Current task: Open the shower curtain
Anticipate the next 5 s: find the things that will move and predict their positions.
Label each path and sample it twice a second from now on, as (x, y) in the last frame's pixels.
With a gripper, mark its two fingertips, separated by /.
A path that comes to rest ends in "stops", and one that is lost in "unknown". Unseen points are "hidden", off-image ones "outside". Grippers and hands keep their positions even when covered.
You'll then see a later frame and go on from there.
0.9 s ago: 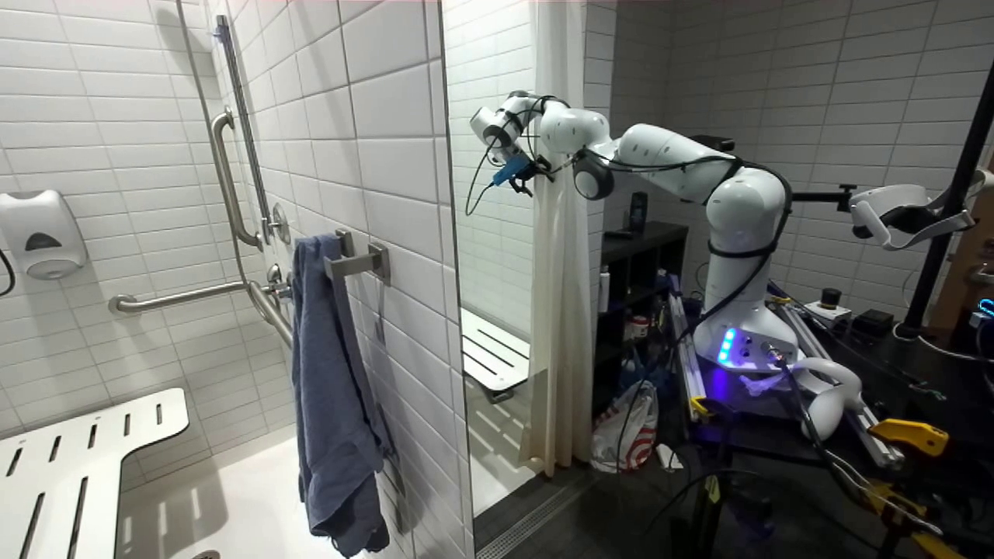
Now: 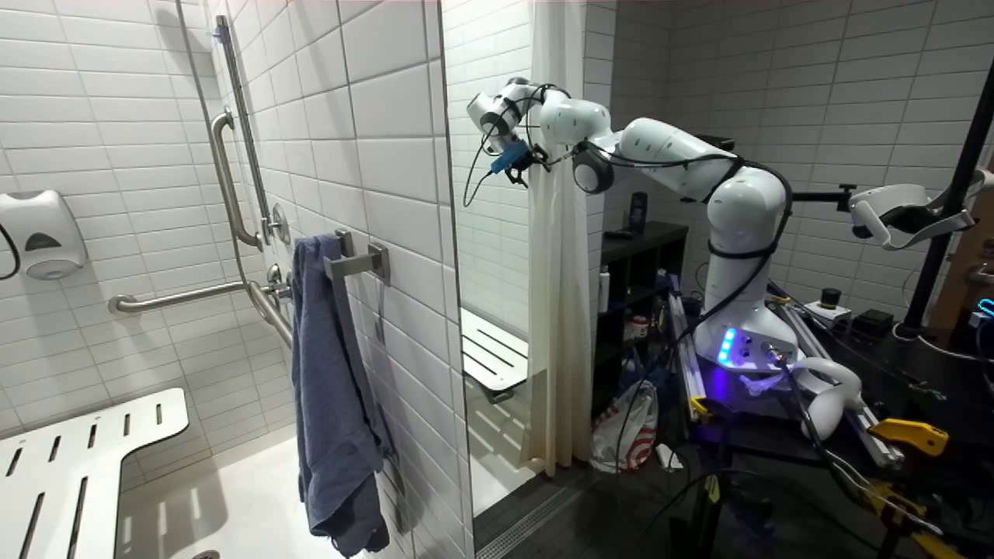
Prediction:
right gripper: (527, 188)/(548, 171) (525, 188)/(547, 172) (511, 186)/(533, 170) (495, 179)/(518, 163) (483, 165)/(507, 152) (471, 150)/(495, 138) (463, 147)/(481, 137) (461, 149)/(473, 139) (461, 149)/(471, 140) (458, 149)/(467, 139) (452, 144)/(459, 135)
left gripper: outside outside outside outside outside outside outside (0, 171)/(2, 149) (0, 171)/(2, 150) (5, 170)/(10, 151) (19, 163)/(28, 146)

